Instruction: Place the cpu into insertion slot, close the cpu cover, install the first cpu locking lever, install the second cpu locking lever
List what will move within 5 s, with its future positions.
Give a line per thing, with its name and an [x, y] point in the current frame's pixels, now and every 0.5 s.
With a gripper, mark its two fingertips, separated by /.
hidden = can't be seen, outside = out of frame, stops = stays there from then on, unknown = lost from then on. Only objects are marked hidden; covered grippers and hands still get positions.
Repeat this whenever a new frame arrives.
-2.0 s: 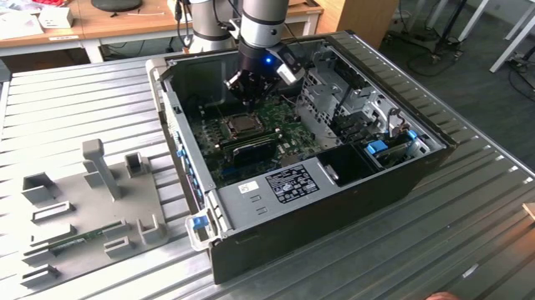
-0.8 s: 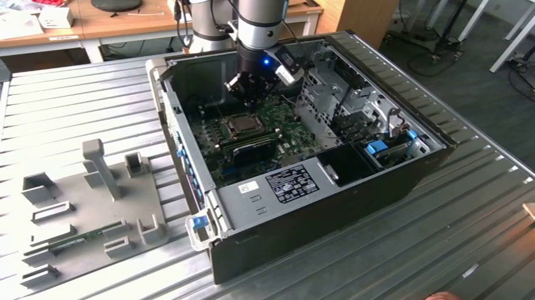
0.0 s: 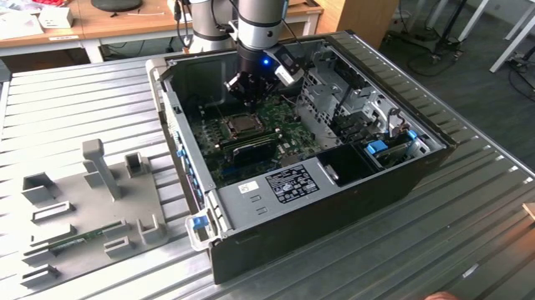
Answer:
gripper: [251, 110]/[251, 110] [251, 110]/[251, 110] [251, 110]/[251, 110] [250, 110]/[250, 110] [246, 111]/[246, 111] [242, 112]/[242, 113] [239, 114]/[239, 114] stops

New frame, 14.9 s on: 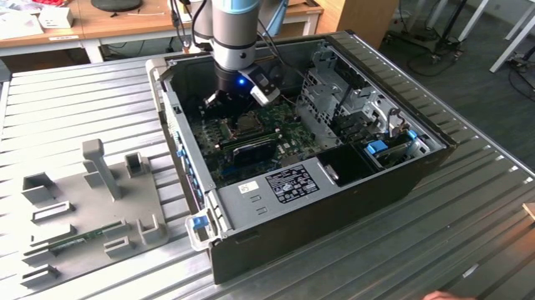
gripper: [234, 125]/[234, 125] [234, 123]/[234, 123] [234, 121]/[234, 121] [234, 118]/[234, 118] [234, 117]/[234, 118] [234, 117]/[234, 117] [238, 116]/[237, 117] [243, 115]/[242, 115] stops

